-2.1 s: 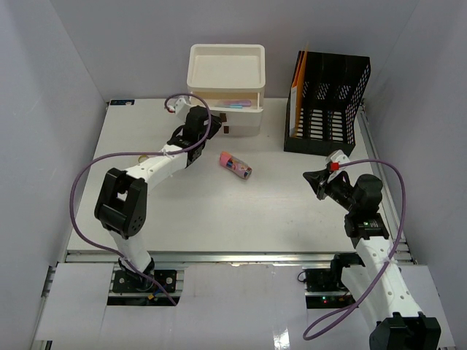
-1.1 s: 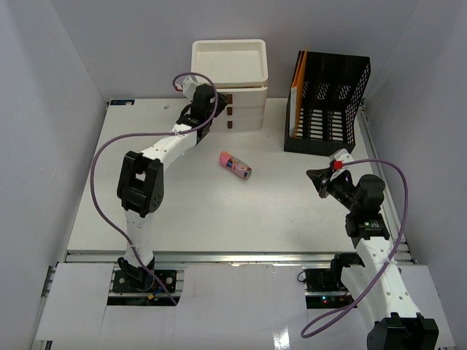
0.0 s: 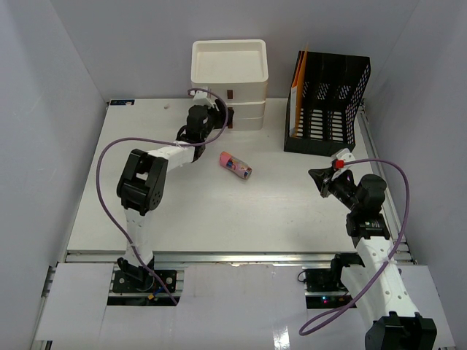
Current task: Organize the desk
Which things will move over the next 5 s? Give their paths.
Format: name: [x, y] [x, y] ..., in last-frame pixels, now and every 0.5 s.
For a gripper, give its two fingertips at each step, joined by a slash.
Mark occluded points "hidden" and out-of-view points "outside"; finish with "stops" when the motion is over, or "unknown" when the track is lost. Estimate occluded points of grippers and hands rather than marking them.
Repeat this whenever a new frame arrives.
white middle drawer: [230, 109] [230, 110] [229, 113] [226, 120] stops
pink-capped marker tube: [236, 166] [236, 166] [236, 166] [236, 166] [236, 166] [235, 166] [233, 167] [227, 184] [231, 117] [233, 112] [231, 124]
robot's left gripper: [220, 112]/[233, 111] [226, 110]/[234, 109] [229, 114]/[229, 114] [223, 137]/[223, 137] [204, 140]/[224, 145] [144, 176]/[171, 182] [143, 179]/[170, 184] [143, 179]/[170, 184] [147, 179]/[173, 185] [150, 178]/[176, 185] [164, 180]/[188, 186]
robot's right gripper: [309, 170]/[309, 170] [309, 170]/[309, 170] [309, 170]/[309, 170] [304, 174]/[307, 171] [261, 190]/[270, 169] [234, 184]/[244, 164] [239, 179]/[245, 167] [235, 189]/[236, 177] [240, 119]/[245, 105] [242, 124]/[248, 111] [243, 126]/[253, 107]

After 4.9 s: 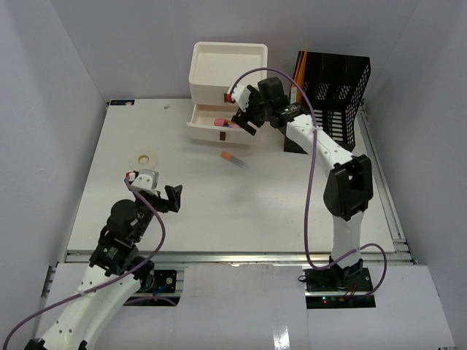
robot's left gripper: [157, 178]/[182, 185] [206, 154]/[221, 157] [220, 112]/[235, 112] [222, 90]/[233, 90] [223, 92]/[233, 93] [227, 92]/[227, 92] [222, 116]/[222, 116] [223, 90]/[237, 92] [226, 100]/[234, 100] [229, 98]/[229, 98] [225, 104]/[225, 104]
robot's right gripper: [242, 125]/[251, 106] [274, 174]/[278, 158] [293, 177]/[297, 163] [294, 175]/[299, 162] [295, 175]/[300, 162] [296, 174]/[302, 161] stops

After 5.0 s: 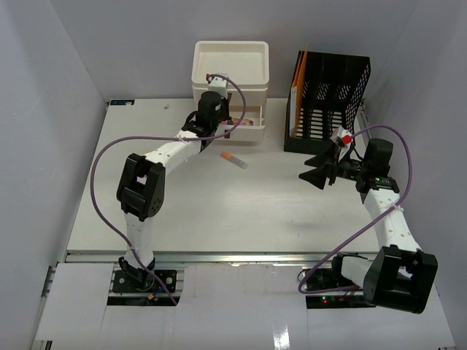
white top drawer: [230, 92] [227, 99] [226, 103] stops
orange-capped highlighter: [234, 160] [234, 160] [234, 160] [234, 160] [234, 160] [235, 160] [230, 170] [225, 159] [220, 104] [232, 88] hidden
robot's left gripper: [225, 104]/[225, 104] [221, 114]/[221, 114] [214, 121]/[223, 122] [182, 129]/[206, 135] [155, 172]/[181, 178] stops
robot's right gripper: [299, 174]/[304, 162] [299, 174]/[305, 162] [296, 179]/[302, 165] [253, 195]/[263, 176] [237, 179]/[250, 162] [236, 171]/[244, 163] [237, 173]/[240, 169] [232, 171]/[234, 166] [230, 110]/[233, 104] [241, 100]/[244, 95] [240, 104]/[248, 91]

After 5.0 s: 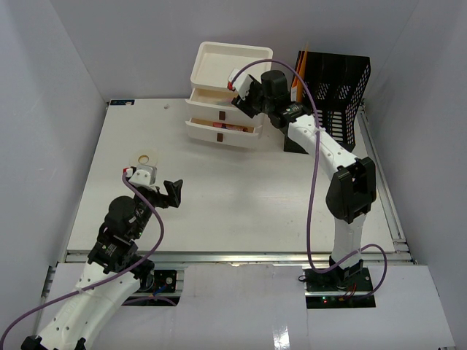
white top drawer: [225, 104] [225, 104] [225, 104] [228, 98] [229, 94] [231, 92] [232, 91] stops
white middle drawer: [223, 127] [223, 127] [223, 127] [224, 126] [225, 125] [226, 123] [229, 121] [231, 118] [233, 114] [234, 108] [234, 108]
pink-capped marker tube: [230, 127] [230, 127] [230, 127] [232, 125] [233, 124] [233, 124] [235, 121] [237, 118] hidden hidden hidden
robot's left gripper: [156, 173]/[181, 179] [157, 173]/[182, 179] [171, 173]/[194, 183] [171, 174]/[194, 184] [171, 174]/[194, 184] [165, 173]/[189, 178] [152, 172]/[173, 167] [154, 173]/[175, 174] [159, 171]/[180, 175] [172, 171]/[190, 177] [215, 150]/[232, 154]
robot's right gripper: [240, 104]/[248, 91] [235, 121]/[239, 103] [235, 130]/[235, 128] [228, 119]/[230, 114] [229, 99]/[238, 91] [237, 128]/[244, 112] [243, 177]/[243, 171] [234, 138]/[235, 135] [234, 126]/[241, 118] [230, 120]/[239, 110] [279, 164]/[286, 143]

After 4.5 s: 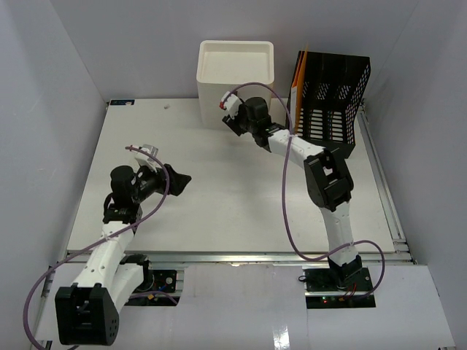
white bottom drawer: [234, 122] [234, 122] [234, 122] [234, 122] [233, 125] [228, 138] stops
robot's left gripper: [173, 172]/[191, 177] [217, 147]/[233, 152] [227, 129]/[243, 131] [230, 123]/[236, 123] [230, 130]/[231, 130] [217, 150]/[232, 152] [161, 149]/[181, 144] [150, 162]/[168, 157] [144, 157]/[163, 153] [139, 154]/[160, 152] [142, 154]/[157, 153]
robot's right gripper: [231, 123]/[239, 113] [283, 167]/[290, 147] [293, 179]/[302, 161] [294, 178]/[303, 159] [295, 177]/[305, 159] [296, 177]/[306, 159] stops

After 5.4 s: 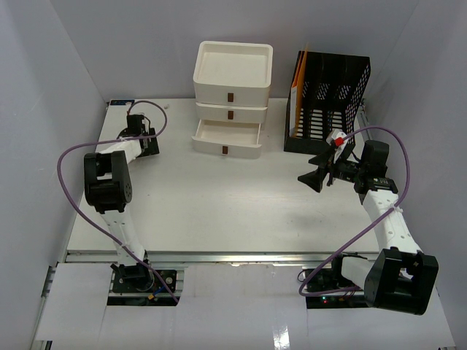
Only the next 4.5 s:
white tape roll: hidden hidden hidden hidden [149, 157] [188, 150] [206, 115] [219, 123] [224, 132] [224, 136]
robot's left gripper: [133, 156]/[151, 153] [123, 163]/[143, 159] [124, 160]/[143, 157] [131, 161]/[143, 157] [156, 158]/[162, 155] [196, 142]/[200, 140] [211, 108]/[215, 105] [220, 119]/[227, 113] [219, 122]/[228, 117] [202, 110]/[214, 106]

